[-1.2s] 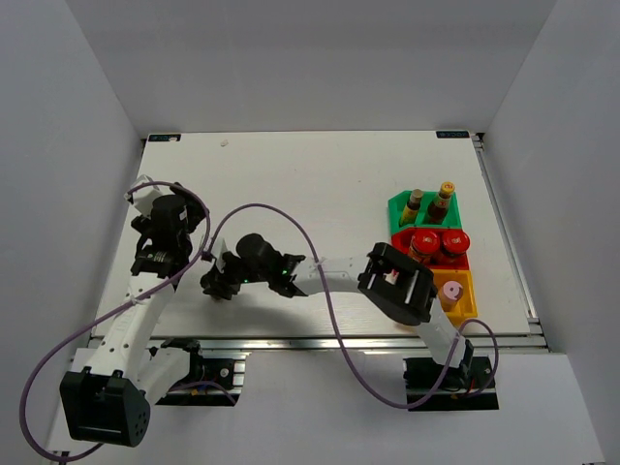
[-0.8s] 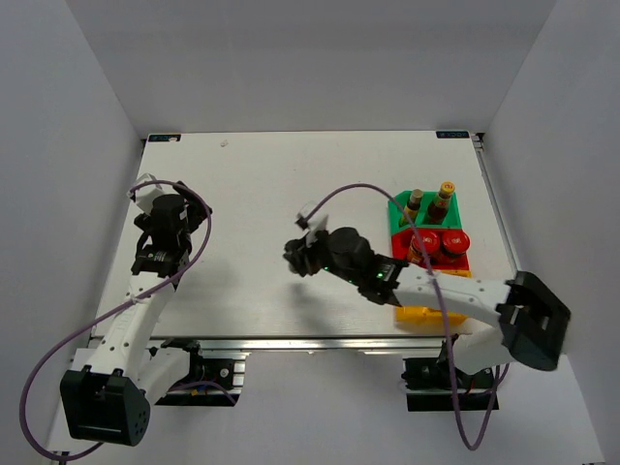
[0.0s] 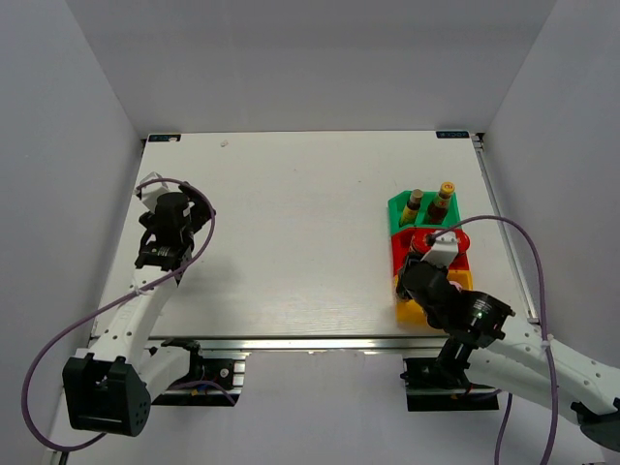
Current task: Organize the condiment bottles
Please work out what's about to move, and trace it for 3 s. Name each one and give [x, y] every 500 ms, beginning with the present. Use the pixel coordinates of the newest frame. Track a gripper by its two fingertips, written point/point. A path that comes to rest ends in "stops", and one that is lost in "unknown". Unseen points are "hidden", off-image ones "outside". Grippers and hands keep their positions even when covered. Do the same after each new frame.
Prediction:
small spice bottle: [404, 289] hidden hidden hidden hidden hidden [417, 302]
robot's right gripper: [401, 271]/[417, 272] [426, 280]/[442, 288] [421, 281]/[437, 289] [415, 280]/[436, 290] [409, 279]/[434, 290] [402, 258]/[433, 268] [390, 226]/[425, 230]

